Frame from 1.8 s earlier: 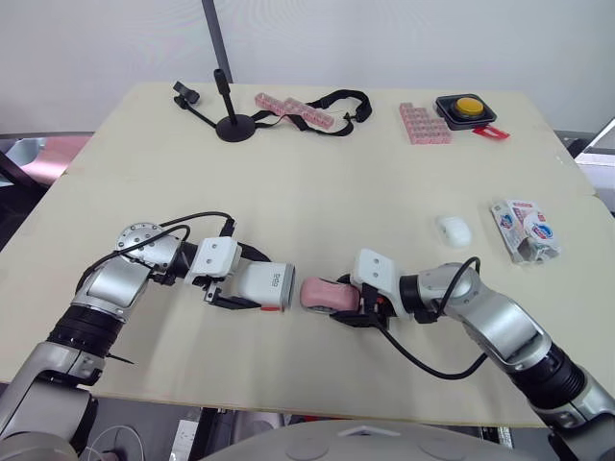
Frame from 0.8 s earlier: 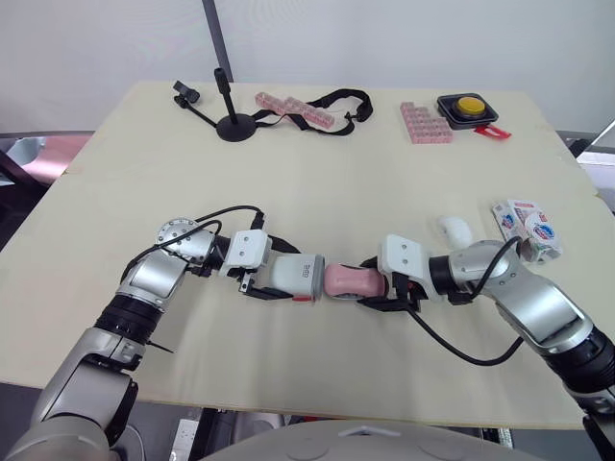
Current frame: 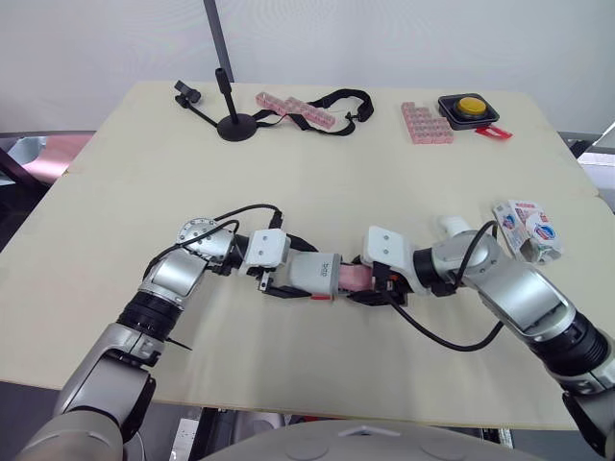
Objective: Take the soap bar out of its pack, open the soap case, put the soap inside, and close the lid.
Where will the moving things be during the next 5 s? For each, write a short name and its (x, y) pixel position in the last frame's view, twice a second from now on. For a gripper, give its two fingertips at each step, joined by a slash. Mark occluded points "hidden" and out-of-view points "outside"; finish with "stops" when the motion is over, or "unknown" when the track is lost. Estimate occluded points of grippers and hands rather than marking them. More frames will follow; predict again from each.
pink soap bar: (343, 278) (339, 278) (330, 276) (325, 276) (325, 273) (332, 267) (344, 260) (361, 261) (371, 262) stops
white soap case with red tab: (313, 273) (317, 272) (320, 273) (322, 274) (322, 272) (328, 267) (336, 259) (352, 262) (361, 263) stops
white soap case lid: (456, 231) (457, 231) (460, 233) (461, 233) (462, 234) (464, 235) (466, 235) (469, 237) stops
left gripper: (312, 294)/(319, 253) (316, 293)/(322, 251) (318, 293)/(324, 251) (319, 294)/(325, 252) (320, 292)/(325, 250) (326, 287)/(330, 245) (337, 280)/(339, 237) (353, 283)/(355, 238) (362, 284)/(364, 238) stops
right gripper: (346, 297)/(349, 263) (341, 300)/(345, 257) (352, 296)/(359, 252) (365, 289)/(370, 270) (357, 287)/(360, 283) (371, 290)/(374, 284) (406, 293)/(407, 286) (386, 282)/(393, 271) (372, 274)/(382, 263) (367, 271)/(378, 265) (363, 271)/(374, 266)

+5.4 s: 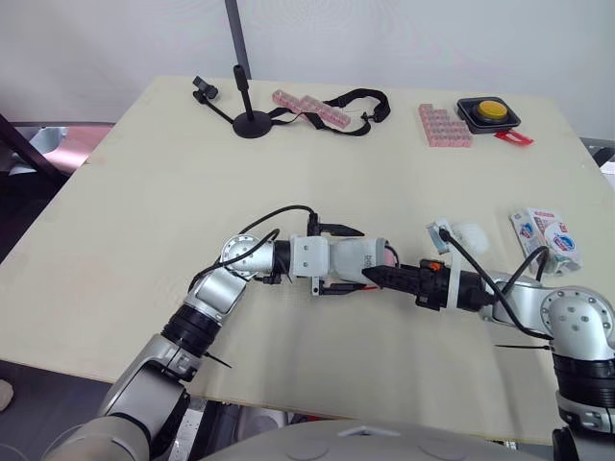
pink soap bar: (367, 260) (395, 251) (396, 257) (397, 262) (398, 262) (398, 262) (397, 263) (398, 264) (399, 265) (384, 264) (374, 264)
white soap case with red tab: (357, 261) (385, 253) (391, 259) (394, 263) (395, 263) (395, 263) (394, 264) (394, 266) (395, 268) (381, 267) (372, 267)
left gripper: (367, 285)/(365, 234) (338, 274)/(332, 233) (374, 284)/(370, 238) (399, 289)/(394, 240) (402, 285)/(396, 239) (401, 283)/(396, 239) (401, 283)/(396, 240) (400, 283)/(394, 245) (399, 283)/(392, 251) (380, 282)/(375, 250) (370, 284)/(363, 251)
right gripper: (361, 272)/(373, 267) (388, 270)/(397, 240) (396, 277)/(402, 249) (401, 281)/(405, 254) (402, 281)/(405, 254) (402, 281)/(405, 254) (401, 282)/(405, 253) (401, 287)/(405, 249) (400, 291)/(405, 246) (404, 284)/(410, 241) (417, 308)/(426, 261)

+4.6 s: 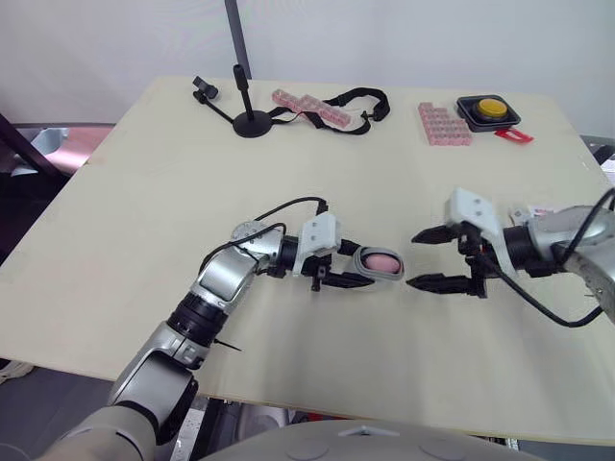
pink soap bar: (381, 263) (372, 264) (364, 288) (363, 270) (364, 269) (365, 268) (367, 268) (368, 267) (364, 272) (361, 275) hidden
white soap case with red tab: (378, 267) (370, 267) (362, 291) (361, 272) (363, 271) (364, 271) (365, 270) (366, 270) (363, 276) stops
white soap case lid: hidden (469, 234) (456, 229) (458, 230) (463, 231) (453, 224) (442, 216) (431, 208) (384, 259) (369, 259) (366, 263)
left gripper: (376, 281)/(371, 250) (369, 285)/(361, 252) (359, 307)/(355, 273) (360, 288)/(355, 255) (361, 287)/(357, 254) (363, 287)/(357, 253) (364, 287)/(358, 253) (365, 286)/(359, 253) (362, 290)/(357, 256) stops
right gripper: (406, 281)/(411, 240) (420, 315)/(430, 266) (419, 329)/(433, 283) (455, 266)/(484, 242) (443, 223)/(480, 214) (435, 220)/(466, 208) (427, 218)/(452, 203) (419, 215)/(438, 197) (381, 276)/(383, 241) (363, 275)/(366, 241) (360, 278)/(363, 245)

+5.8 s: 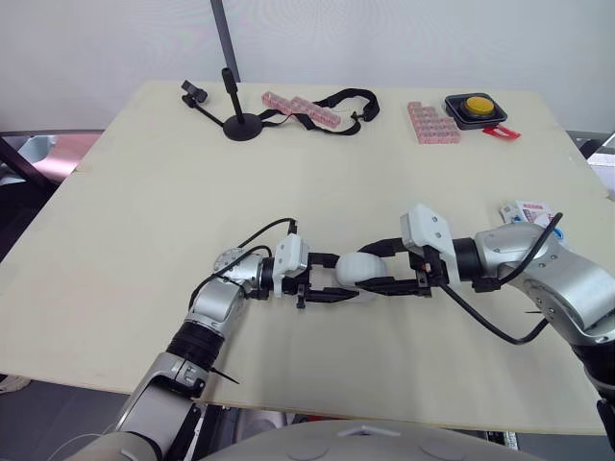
right gripper: (355, 284)/(357, 252) (355, 284)/(357, 252) (355, 283)/(357, 252) (359, 289)/(363, 253) (366, 299)/(373, 256) (382, 308)/(390, 264) (434, 311)/(434, 293) (426, 284)/(427, 280) (369, 253)/(370, 249) (361, 263)/(362, 260) (361, 263)/(362, 260)

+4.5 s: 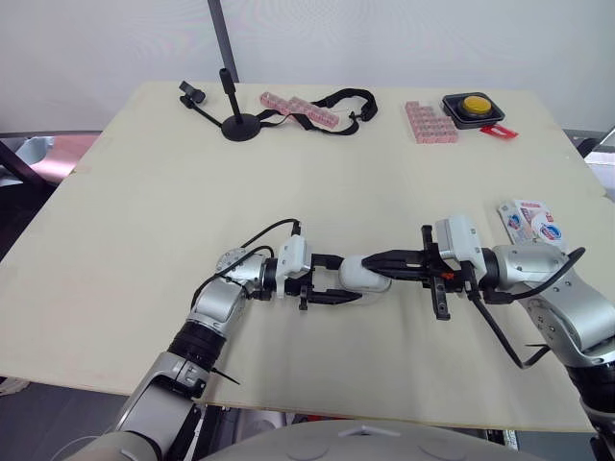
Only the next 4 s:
white soap case with red tab: (363, 281) (362, 280) (361, 280) (361, 280) (356, 276) (347, 278) (342, 288) (340, 292) (336, 290)
white soap case lid: (365, 273) (363, 273) (362, 272) (362, 271) (358, 259) (349, 250) (343, 255) (341, 258) (337, 258)
left gripper: (362, 296)/(357, 262) (361, 295)/(356, 261) (360, 295)/(355, 261) (360, 295)/(355, 261) (357, 285)/(351, 257) (350, 278)/(344, 259) (348, 277)/(341, 272) (347, 278)/(340, 278) (343, 282)/(336, 283)
right gripper: (361, 263)/(362, 260) (361, 263)/(362, 260) (363, 263)/(364, 260) (377, 256)/(378, 253) (404, 281)/(405, 263) (407, 309)/(406, 260) (402, 313)/(401, 258) stops

